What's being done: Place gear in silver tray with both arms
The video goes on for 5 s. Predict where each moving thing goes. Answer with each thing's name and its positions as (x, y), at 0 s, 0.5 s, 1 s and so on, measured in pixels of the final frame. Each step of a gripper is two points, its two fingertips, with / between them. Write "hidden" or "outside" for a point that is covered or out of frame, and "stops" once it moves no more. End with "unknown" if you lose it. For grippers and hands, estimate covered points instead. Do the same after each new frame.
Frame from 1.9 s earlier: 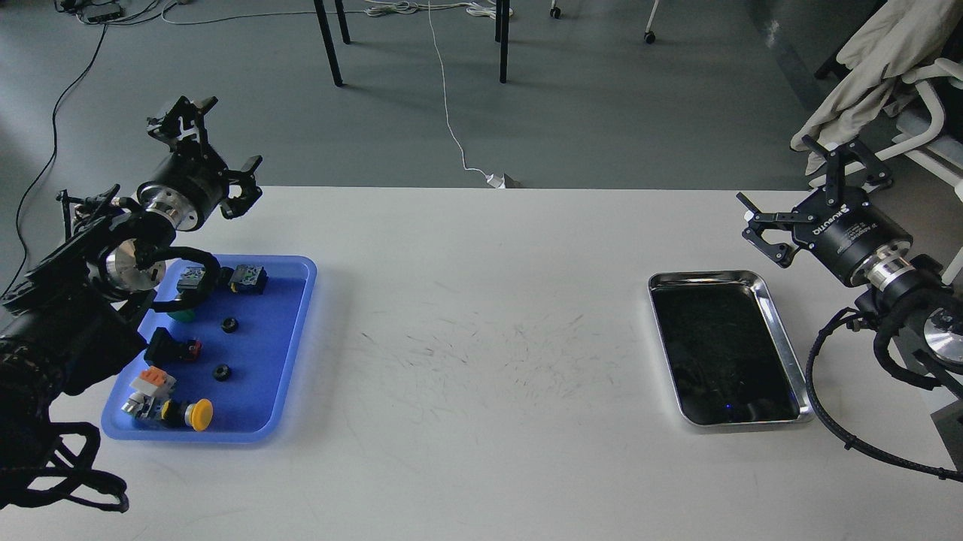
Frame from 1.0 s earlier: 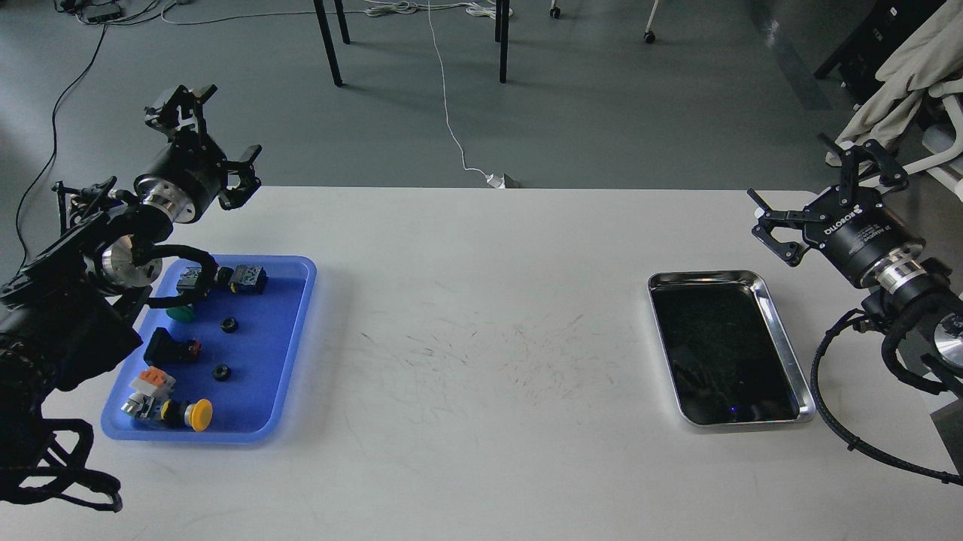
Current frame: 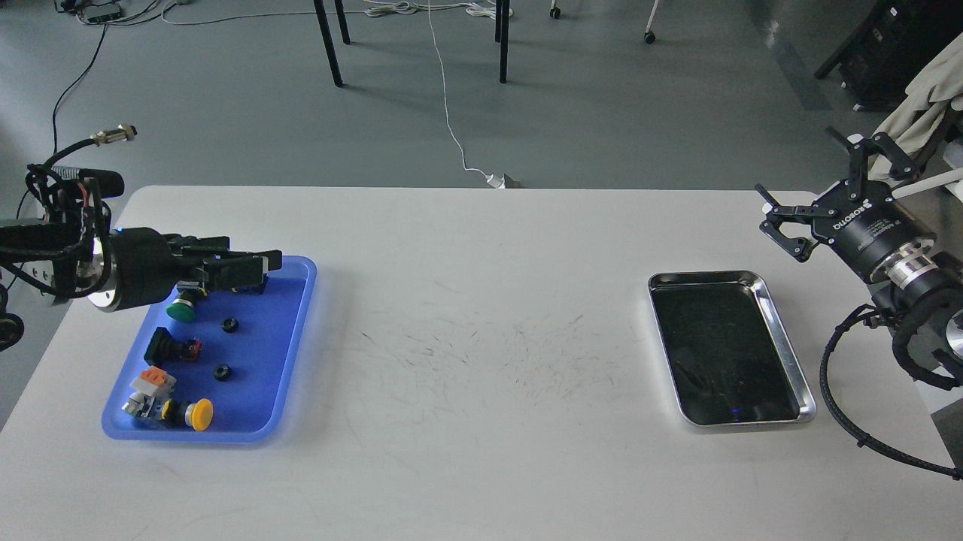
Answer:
small black gear: (229, 325) hidden (229, 325) (229, 325) (232, 326) (236, 271) (374, 255) (539, 304) (572, 342) (552, 340) hidden
robot's left gripper: (277, 256)/(229, 246) (270, 313)/(224, 293) (255, 328)/(213, 312) (251, 334)/(217, 322) (236, 338)/(229, 335) (234, 294)/(228, 291) (346, 242)/(340, 237) (557, 308)/(552, 302) (580, 349)/(574, 343) (553, 342)/(541, 332) (564, 351)/(526, 321)
robot's right gripper: (827, 131)/(762, 183) (827, 129)/(762, 181) (831, 133)/(766, 185) (827, 136)/(764, 188) (826, 136)/(763, 188) (826, 134)/(763, 186) (851, 128)/(786, 182) (876, 126)/(810, 181) stops

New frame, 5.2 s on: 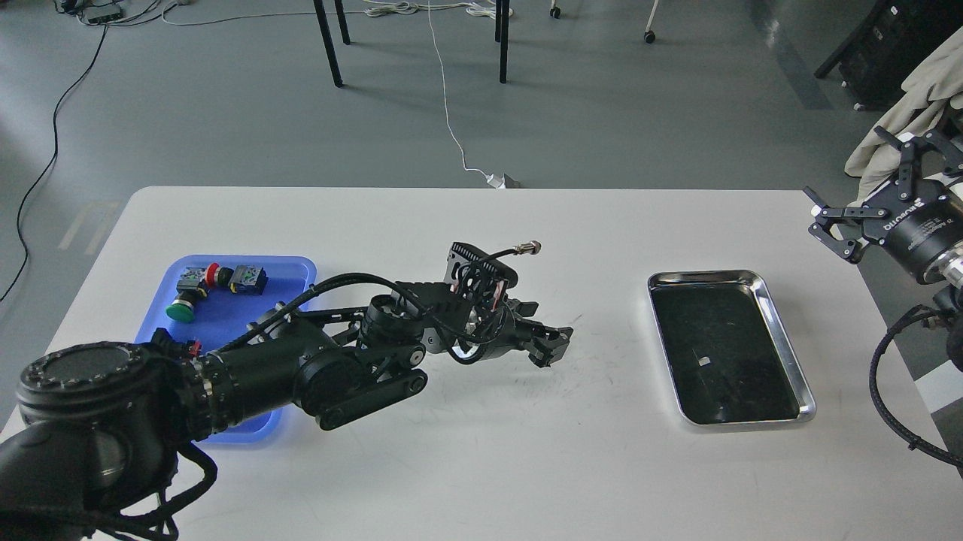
small black gear: hidden (542, 341) (542, 341) (542, 341) (542, 341) (542, 341) (542, 341) (542, 341) (542, 341) (546, 336) (586, 292)
robot's left gripper: (576, 328)/(531, 300) (491, 149)/(443, 156) (265, 106)/(274, 163) (160, 110)/(201, 169) (146, 113)/(188, 172) (141, 109)/(184, 167) (116, 97)/(162, 157) (108, 91)/(155, 152) (95, 87)/(144, 148) stops
robot's right gripper: (876, 129)/(810, 184) (867, 109)/(802, 167) (833, 84)/(773, 153) (833, 86)/(773, 156) (671, 161)/(680, 222) (574, 287)/(627, 292) (522, 331)/(572, 319) (524, 349)/(562, 336) (536, 348)/(559, 340) (549, 340)/(555, 338) (598, 289)/(604, 287)

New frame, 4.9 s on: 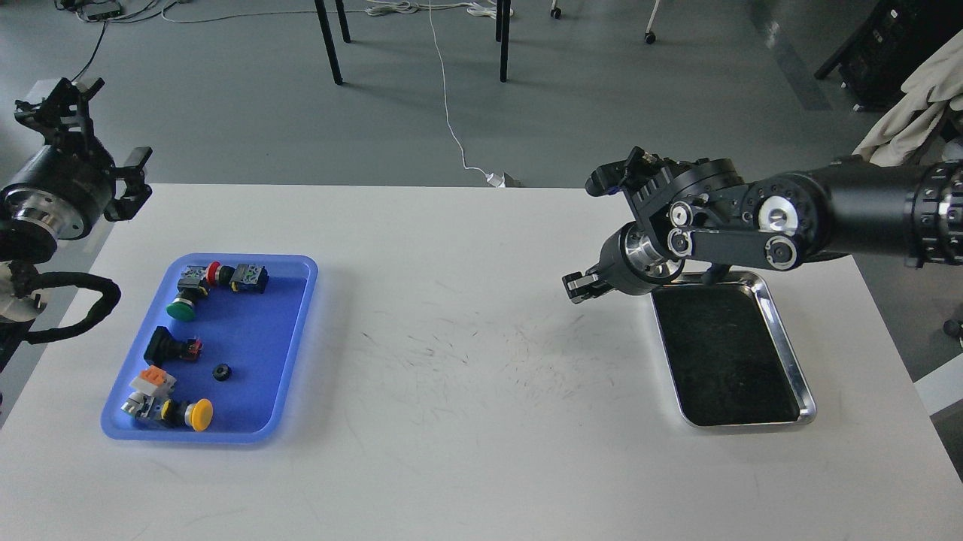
small black gear: (578, 290) (654, 312) (724, 332) (707, 323) (698, 319) stops
robot's left gripper: (92, 86)/(140, 148) (97, 81)/(145, 143) (97, 81)/(145, 143) (98, 82)/(146, 144) (97, 80)/(145, 142) (97, 80)/(145, 142) (143, 41)/(187, 107) (264, 97)/(263, 155) (257, 265)/(208, 252) (240, 359)/(195, 332) (252, 371)/(211, 347)
robot's right gripper: (584, 293)/(590, 291) (745, 313)/(751, 312) (725, 340)/(730, 340) (694, 326)/(715, 326) (663, 296)/(716, 300) (647, 78)/(682, 122) outside/(812, 56) (858, 97)/(792, 151) (809, 125)/(754, 181) stops

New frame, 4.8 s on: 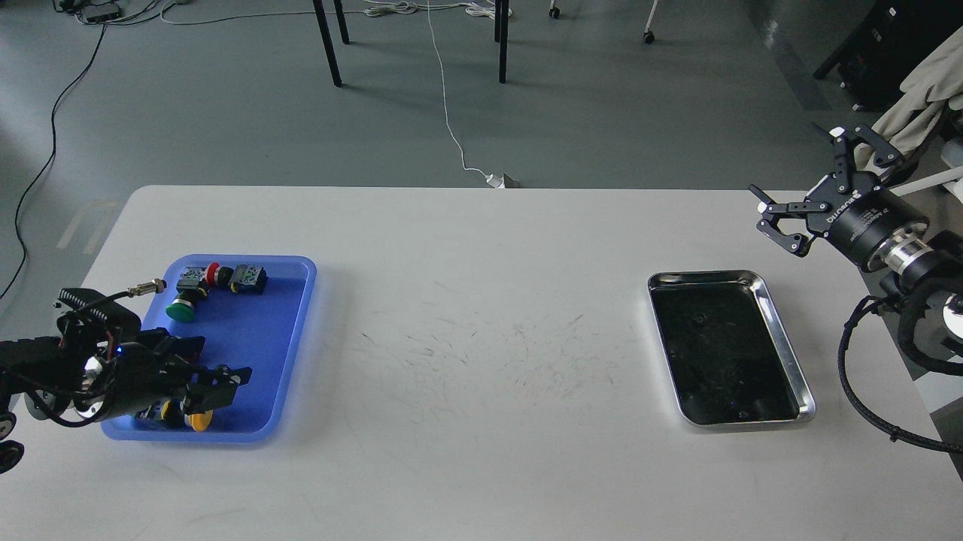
small black gear: (221, 373) (221, 373) (221, 373) (221, 373) (286, 360) (395, 338) (506, 320) (583, 362) (580, 366) (565, 362) (558, 362)
robot's left gripper: (247, 372)/(203, 347) (253, 371)/(215, 350) (239, 378)/(208, 361) (229, 379)/(217, 373) (229, 349)/(223, 345) (326, 279)/(320, 273) (515, 324)/(509, 317) (591, 363)/(586, 356) (588, 374)/(582, 367) (566, 360)/(558, 351) (570, 372)/(550, 351)
robot's right gripper: (810, 128)/(756, 184) (817, 128)/(762, 184) (816, 129)/(762, 185) (817, 128)/(762, 184) (817, 126)/(762, 183) (830, 122)/(774, 179) (847, 141)/(793, 196) (847, 154)/(794, 208) stops

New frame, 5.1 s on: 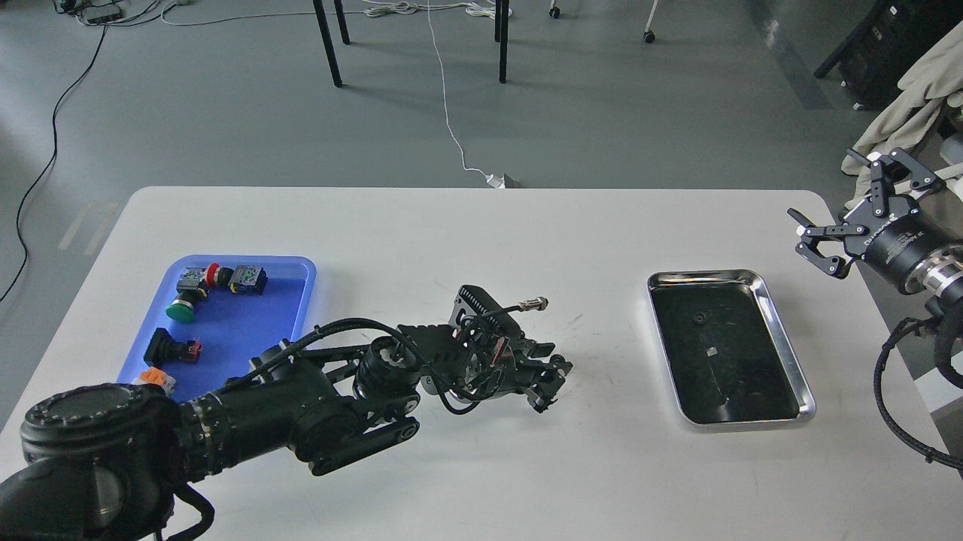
robot's left gripper: (573, 374)/(547, 347) (609, 302)/(560, 276) (432, 58)/(418, 111) (331, 68)/(350, 128) (301, 58)/(324, 119) (280, 37)/(306, 100) (285, 18)/(312, 83) (284, 20)/(311, 86) (280, 21)/(307, 86) (287, 31)/(312, 95) (276, 41)/(300, 104)
robot's right gripper: (849, 151)/(795, 206) (841, 138)/(787, 195) (825, 79)/(771, 149) (693, 103)/(706, 168) (664, 126)/(687, 184) (616, 71)/(627, 144) (584, 89)/(598, 160) (588, 94)/(603, 164) (594, 105)/(608, 173) (615, 104)/(628, 172) (642, 101)/(646, 174)

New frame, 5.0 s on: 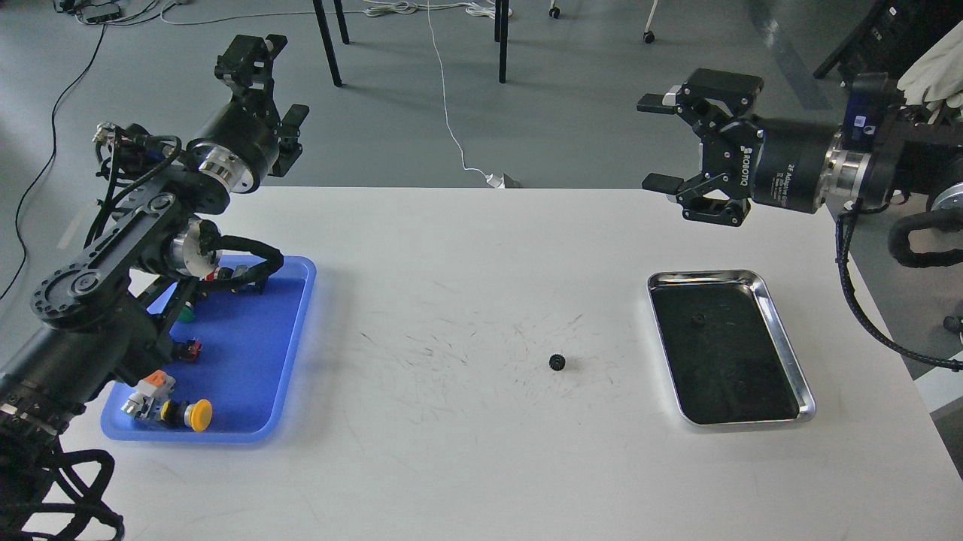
robot's left gripper: (276, 41)/(300, 104) (271, 39)/(296, 102) (271, 39)/(295, 102) (270, 36)/(294, 99) (265, 34)/(289, 98) (266, 32)/(290, 96) (267, 32)/(291, 96) (265, 33)/(289, 97) (264, 35)/(288, 98) (260, 34)/(284, 98) (254, 33)/(279, 97)
robot's right gripper: (642, 102)/(645, 175) (634, 118)/(641, 188) (612, 139)/(627, 203) (535, 248)/(583, 274) (506, 328)/(562, 320) (496, 351)/(550, 333) (501, 356)/(554, 341) (499, 358)/(550, 343) (511, 363)/(563, 349) (519, 368)/(570, 355) (531, 364)/(576, 351)

